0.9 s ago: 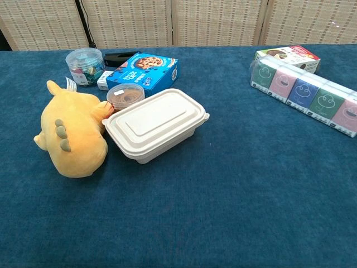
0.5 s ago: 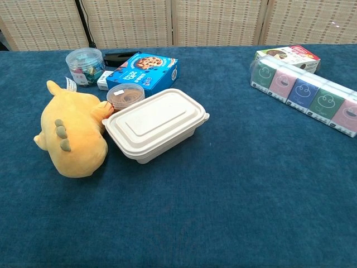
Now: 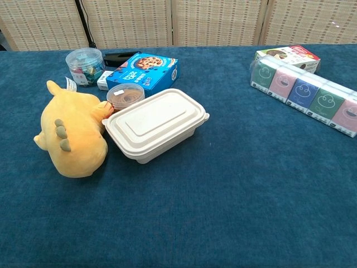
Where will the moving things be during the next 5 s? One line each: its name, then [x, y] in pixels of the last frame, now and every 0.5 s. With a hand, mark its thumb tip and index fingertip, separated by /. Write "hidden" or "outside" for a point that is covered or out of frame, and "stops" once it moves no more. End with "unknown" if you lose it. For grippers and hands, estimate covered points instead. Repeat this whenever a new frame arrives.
yellow plush dinosaur: [74, 131] [74, 131] [74, 131] [74, 131] [77, 132] [78, 132] [77, 130] [74, 120] [81, 126] stops
five-fingered robot hand: outside [0, 103]/[25, 54] [41, 128]/[83, 78] [66, 132]/[100, 88] [81, 159]/[120, 107] [89, 188]/[137, 125] [91, 168]/[128, 114] [91, 136]/[117, 94] [98, 148]/[127, 101] [103, 188]/[150, 126] [95, 186]/[148, 118]

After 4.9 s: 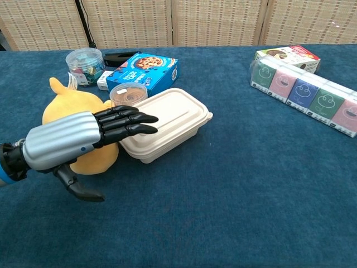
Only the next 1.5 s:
five-fingered robot hand: [104, 199]/[157, 131] [58, 132]/[111, 69] outside outside

